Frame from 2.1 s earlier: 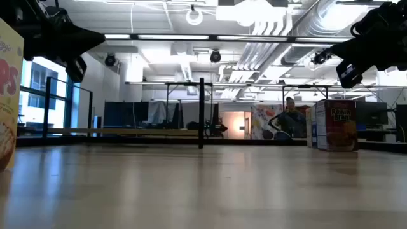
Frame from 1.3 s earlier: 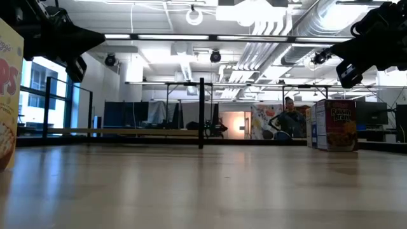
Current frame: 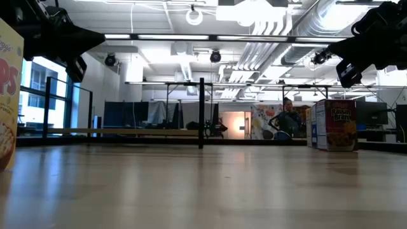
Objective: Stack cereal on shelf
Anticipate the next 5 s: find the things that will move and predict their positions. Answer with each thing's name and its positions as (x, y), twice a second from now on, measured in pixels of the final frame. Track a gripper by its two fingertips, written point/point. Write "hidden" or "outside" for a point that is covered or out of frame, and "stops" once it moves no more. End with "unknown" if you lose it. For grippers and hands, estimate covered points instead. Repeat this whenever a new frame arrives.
Raisin Bran cereal box: (337, 125) (337, 125) (337, 125) (337, 125) (337, 125) (337, 125) (337, 125) (337, 125) (337, 125) (337, 125) (331, 94)
robot's right gripper: (331, 49)/(331, 49) (331, 49)/(331, 49) (327, 8)/(327, 8) outside (276, 19)/(286, 29) (322, 50)/(330, 61) (337, 81)/(329, 86) (337, 100)/(322, 100) (340, 112)/(327, 111) (339, 113)/(332, 112) (344, 85)/(340, 89)

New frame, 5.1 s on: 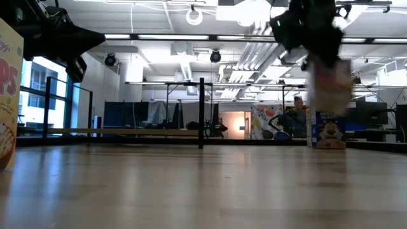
Raisin Bran cereal box: (329, 86) (214, 6) (196, 66) (192, 47) (189, 28) (213, 24) (237, 28) (227, 46) (220, 50) (218, 49) (201, 46)
robot's left gripper: (105, 39)/(105, 39) (105, 39)/(105, 39) (105, 39)/(105, 39) (105, 40)/(105, 40) (108, 22)/(108, 22) (110, 24)/(109, 23) (148, 34)/(147, 13) (199, 48)/(201, 26) (209, 67)/(212, 46) (210, 64)/(211, 53) (197, 68)/(198, 59)
robot's right gripper: (327, 67)/(325, 73) (220, 5)/(221, 9) (201, 61)/(202, 61) (191, 46)/(192, 48) (195, 21)/(195, 25) (239, 12)/(237, 18) (250, 22)/(249, 28) (242, 40)/(241, 46) (232, 40)/(231, 45) (232, 40)/(231, 48) (246, 33)/(244, 48)

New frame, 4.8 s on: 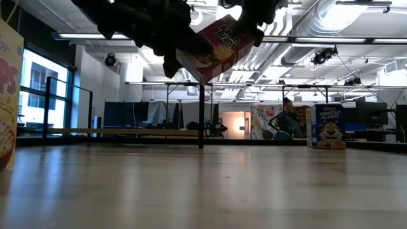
Raisin Bran cereal box: (216, 49) (178, 41) (158, 48) (173, 83) (180, 103) (179, 106) (178, 108) (173, 106) (171, 107) (174, 108) (175, 108)
robot's left gripper: (210, 64)/(211, 53) (174, 41)/(175, 32) (159, 58)/(164, 52) (177, 94)/(183, 91) (180, 114)/(187, 112) (180, 118)/(187, 117) (177, 124)/(186, 124) (172, 118)/(181, 117) (170, 125)/(180, 122) (173, 125)/(183, 123) (170, 126)/(184, 124)
robot's right gripper: (235, 37)/(233, 51) (263, 29)/(262, 42) (260, 32)/(262, 43) (255, 32)/(259, 42) (254, 33)/(259, 43) (254, 33)/(259, 42) (254, 33)/(259, 42) (254, 33)/(259, 42) (251, 30)/(256, 40) stops

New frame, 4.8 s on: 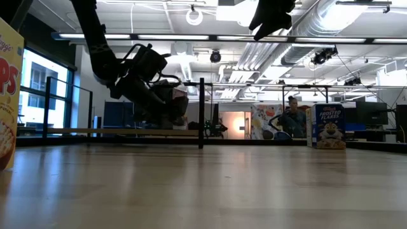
Raisin Bran cereal box: (175, 108) (176, 108) (178, 108) (181, 108) stops
robot's left gripper: (171, 126)/(182, 125) (171, 123)/(186, 120) (172, 123)/(186, 118) (171, 107)/(185, 100) (178, 106)/(187, 101) (171, 99)/(171, 99) (176, 106)/(176, 106) (181, 105)/(181, 105) (174, 102)/(174, 102) (176, 100)/(176, 100) (178, 99)/(178, 99)
robot's right gripper: (250, 30)/(255, 40) (250, 30)/(255, 40) (251, 30)/(255, 40) (249, 29)/(254, 39) (249, 30)/(254, 39) (249, 30)/(254, 39) (249, 31)/(254, 39) (249, 31)/(254, 39) (249, 31)/(254, 39) (246, 29)/(251, 37) (240, 45)/(247, 50)

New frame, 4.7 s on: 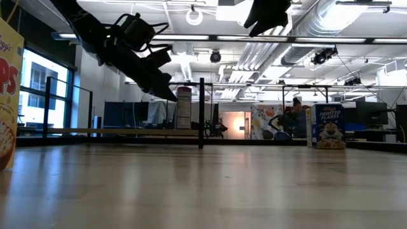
robot's left gripper: (176, 100)/(176, 100) (178, 105)/(178, 105) (177, 107)/(177, 107) (176, 107)/(176, 107) (177, 106)/(177, 106) (182, 112)/(182, 112) (173, 110)/(173, 110) (181, 106)/(181, 106) (190, 110)/(190, 110) stops
robot's right gripper: (245, 28)/(250, 36) (232, 50)/(238, 55) (221, 69)/(221, 69) (219, 91)/(219, 91) (205, 110)/(205, 110) (199, 105)/(199, 105) (198, 104)/(198, 104) (198, 104)/(198, 104) (198, 105)/(198, 105) (201, 106)/(201, 106) (216, 110)/(216, 110)

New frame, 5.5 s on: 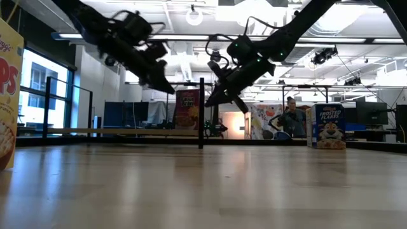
robot's left gripper: (173, 93)/(173, 93) (157, 70)/(157, 70) (156, 69)/(156, 69) (156, 70)/(156, 70) (155, 68)/(155, 68) (146, 55)/(147, 55) (146, 49)/(148, 42) outside outside outside outside
robot's right gripper: (205, 106)/(205, 106) (199, 105)/(199, 105) (197, 104)/(197, 104) (197, 102)/(197, 102) (211, 111)/(211, 111) (252, 86)/(252, 86) (247, 34)/(247, 34) (248, 36)/(248, 36) (248, 39)/(248, 40) (251, 50)/(251, 50) (253, 56)/(253, 56)

